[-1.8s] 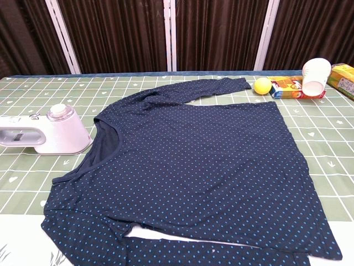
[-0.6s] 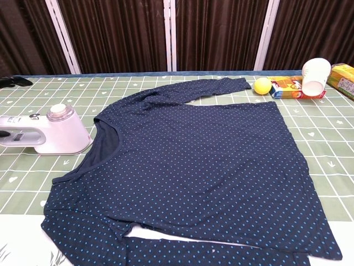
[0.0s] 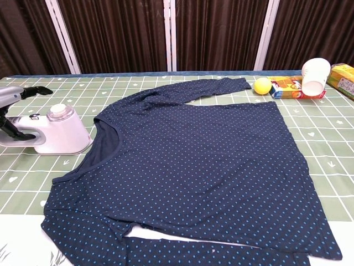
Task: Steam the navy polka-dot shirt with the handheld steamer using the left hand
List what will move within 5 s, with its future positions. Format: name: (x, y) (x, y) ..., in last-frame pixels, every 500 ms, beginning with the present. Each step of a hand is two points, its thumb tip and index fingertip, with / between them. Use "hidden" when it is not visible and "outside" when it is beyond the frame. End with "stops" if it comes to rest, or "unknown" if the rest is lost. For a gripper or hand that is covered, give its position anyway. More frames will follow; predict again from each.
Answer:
white handheld steamer: (46, 132) (45, 132) (47, 126) (72, 108) (129, 109) (172, 123) (187, 148) (189, 166) (174, 160) (153, 149) (159, 153)
left robot hand: (35, 137)/(53, 93) (38, 134)/(40, 115) (39, 129)/(41, 110) (61, 112)/(67, 92) (119, 111)/(125, 91) (162, 122)/(169, 103) (176, 145)/(186, 126) (178, 161)/(189, 142) (164, 157)/(175, 139) (144, 148)/(154, 130) (149, 151)/(159, 133)

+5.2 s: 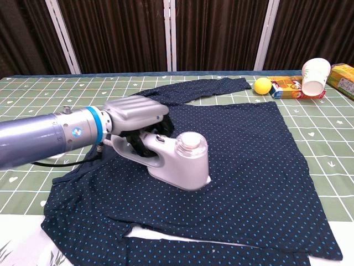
white handheld steamer: (168, 158) (190, 169) (187, 168) (167, 160) (146, 154) (136, 151) (146, 158) (163, 170) (162, 173) (135, 152) (98, 123)
left robot hand: (157, 155)/(168, 137) (178, 165)/(190, 147) (175, 165)/(187, 147) (156, 158)/(168, 140) (136, 153)/(147, 135) (126, 150)/(137, 133) (136, 157)/(147, 139) (152, 168)/(165, 150) (150, 170)/(164, 152) (126, 150)/(138, 132) (91, 124)/(100, 105)

